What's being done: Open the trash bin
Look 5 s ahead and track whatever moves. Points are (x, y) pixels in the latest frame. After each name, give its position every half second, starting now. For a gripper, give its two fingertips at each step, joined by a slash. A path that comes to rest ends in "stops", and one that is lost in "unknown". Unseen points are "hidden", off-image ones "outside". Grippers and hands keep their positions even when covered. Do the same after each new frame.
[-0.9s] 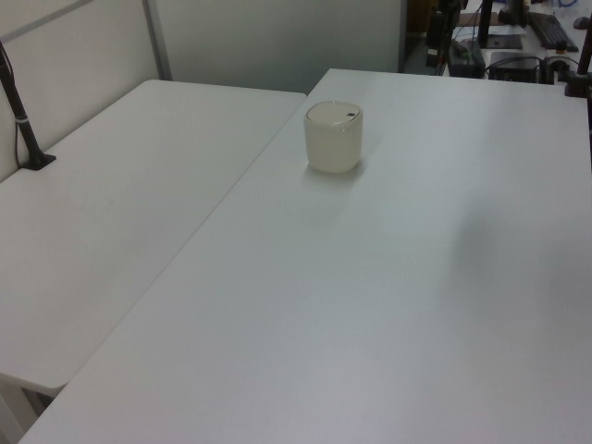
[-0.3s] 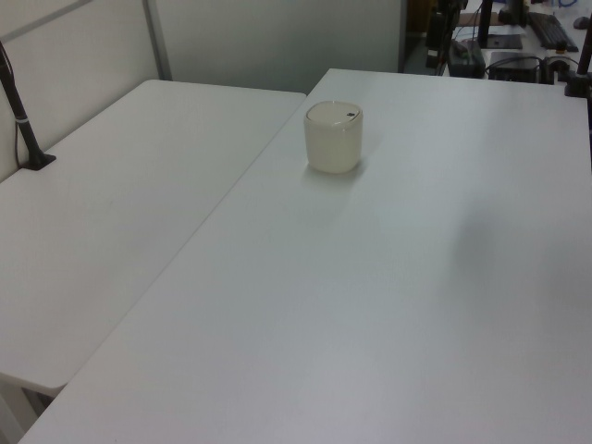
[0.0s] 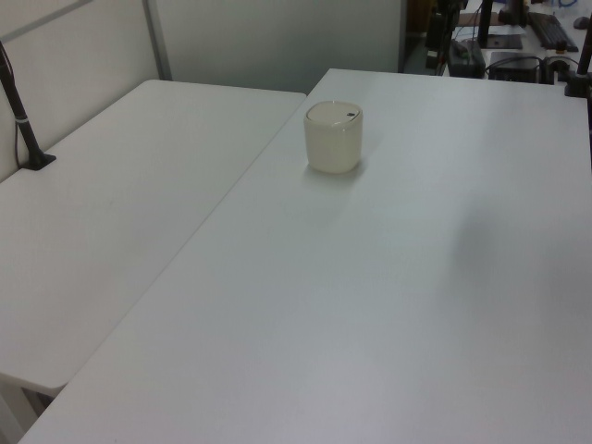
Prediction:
gripper: (443, 51)/(431, 67) (442, 52)/(431, 68) (407, 45)/(392, 60) (375, 54)/(360, 62) (349, 82)/(348, 82) (347, 108)/(346, 108) (347, 113)/(347, 114) (347, 90)/(347, 90) (373, 52)/(373, 53) (409, 39)/(408, 40) (433, 54)/(422, 60)

